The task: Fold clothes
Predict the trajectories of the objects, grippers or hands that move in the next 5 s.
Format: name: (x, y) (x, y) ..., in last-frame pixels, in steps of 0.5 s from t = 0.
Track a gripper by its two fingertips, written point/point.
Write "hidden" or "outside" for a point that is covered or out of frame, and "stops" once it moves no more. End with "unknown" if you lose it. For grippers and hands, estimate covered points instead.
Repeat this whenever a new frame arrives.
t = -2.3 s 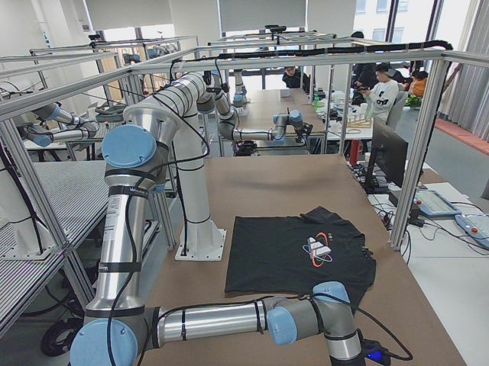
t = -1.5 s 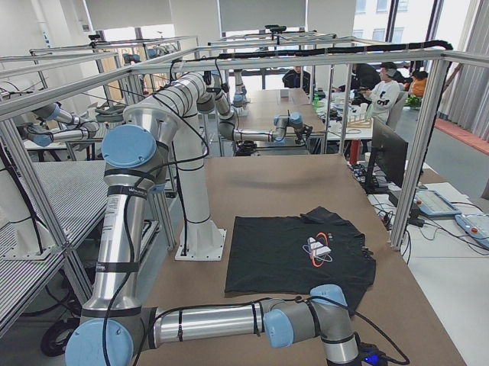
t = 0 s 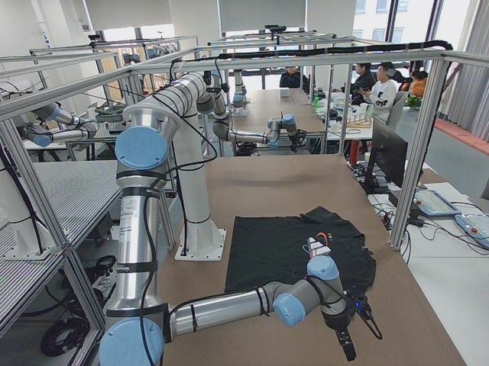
right gripper: (351, 361)/(350, 355) (350, 343)/(349, 337) (349, 325)/(348, 319) (350, 321)/(349, 318) (347, 303)/(347, 301) (345, 284)/(344, 282) (340, 264)/(339, 263) (339, 263)/(338, 261) (339, 261)/(338, 259) (335, 267)/(334, 263) (322, 270)/(320, 265)

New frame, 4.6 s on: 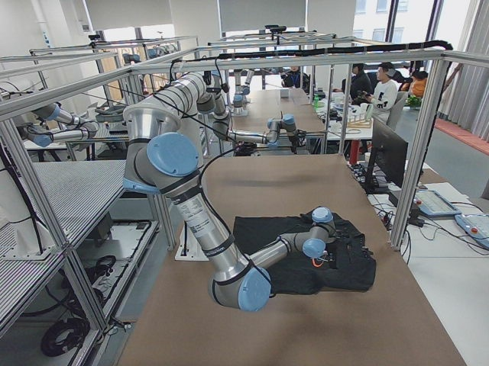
left gripper: (296, 153)/(294, 152) (298, 157)/(296, 155) (299, 160)/(297, 158) (301, 166)/(300, 164) (309, 186)/(308, 183) (316, 201)/(315, 198) (319, 205)/(318, 202) (322, 208)/(321, 205) (322, 210)/(321, 208) (322, 211)/(322, 210) (322, 218)/(322, 217)
right gripper: (334, 269)/(332, 264) (317, 271)/(315, 266) (299, 273)/(298, 268) (284, 274)/(283, 269) stops

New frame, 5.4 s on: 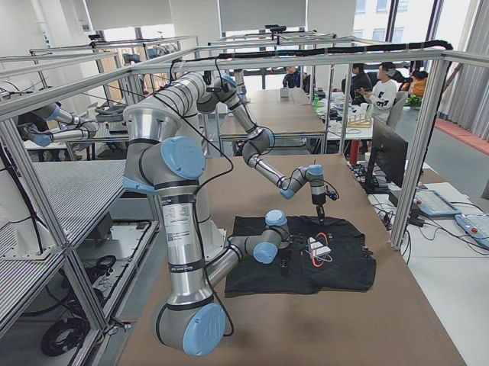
left gripper: (322, 225)/(322, 224) (321, 224)/(320, 222) (307, 222)/(304, 219) (282, 218)/(280, 216) (272, 217)/(270, 215) (271, 217)/(268, 215) (269, 217)/(266, 215) (261, 217)/(259, 215) (253, 217)/(251, 214) (246, 217)/(243, 214) (239, 218)/(238, 216)
right gripper: (285, 275)/(284, 270) (284, 276)/(284, 271) (276, 279)/(275, 274) (262, 283)/(260, 278) (250, 287)/(247, 283) (238, 291)/(235, 287) (226, 294)/(223, 290) (225, 290)/(223, 287) (224, 285)/(222, 283) stops

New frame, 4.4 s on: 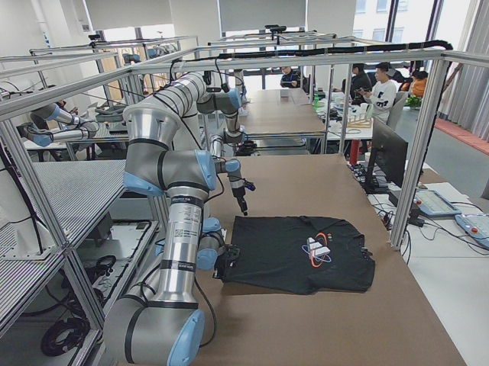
black printed T-shirt: (298, 254) (298, 254) (298, 254) (298, 254) (297, 253) (296, 252) (298, 252) (308, 253) (317, 254) (323, 252) (325, 252)
left gripper: (247, 217)/(244, 214) (240, 218)/(239, 215) (238, 217)/(237, 215) (238, 216)/(237, 215) (237, 213)/(236, 212) (235, 209)/(235, 208) (241, 201)/(240, 201) (273, 201)/(272, 200) (302, 200)/(301, 199) (311, 196)/(309, 195) (321, 197)/(319, 196)
right gripper: (223, 281)/(222, 280) (223, 282)/(221, 281) (222, 283)/(221, 282) (222, 284)/(221, 282) (222, 282)/(220, 281) (224, 277)/(222, 276) (233, 263)/(232, 262) (267, 264)/(266, 263) (300, 265)/(299, 263) (322, 264)/(321, 262) (333, 266)/(332, 265)

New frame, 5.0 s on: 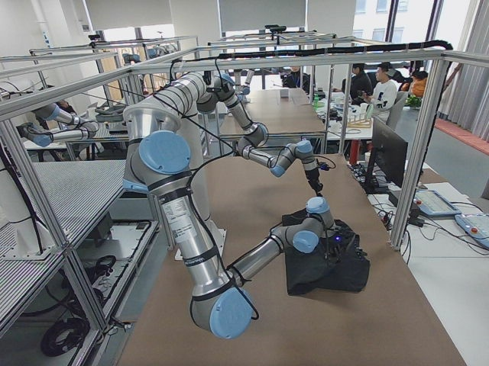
left gripper: (321, 197)/(319, 196) (329, 203)/(328, 202) (335, 208)/(333, 207) (336, 209)/(334, 208) stops
right gripper: (333, 266)/(332, 265) (344, 276)/(342, 274) (347, 282)/(345, 280) (335, 280)/(333, 278) (324, 278)/(320, 275) (313, 283)/(308, 280) (303, 289)/(299, 286) (296, 293)/(291, 289) (293, 291)/(288, 288) stops

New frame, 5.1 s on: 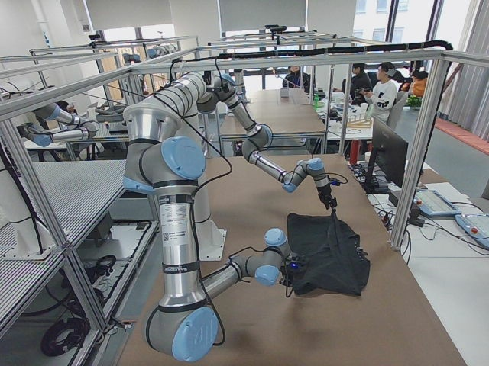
black printed T-shirt: (327, 255) (327, 255) (326, 255) (325, 255) (317, 259) (298, 265) (274, 270) (269, 271) stops
left gripper: (335, 212)/(332, 212) (335, 211)/(332, 211) (335, 211)/(331, 210) (334, 211)/(328, 208) (334, 210)/(327, 207) (334, 210)/(326, 207) (333, 210)/(325, 207) (319, 215)/(312, 212) (303, 220)/(295, 217) (286, 226)/(279, 223) (283, 226)/(278, 224)
right gripper: (293, 287)/(287, 284) (294, 292)/(288, 288) (293, 292)/(288, 289) (290, 290)/(288, 288) (281, 289)/(279, 287) (258, 287)/(256, 285) (231, 280)/(229, 277) (232, 277)/(229, 274) (241, 275)/(237, 272) (250, 273)/(245, 270) (252, 274)/(248, 270)

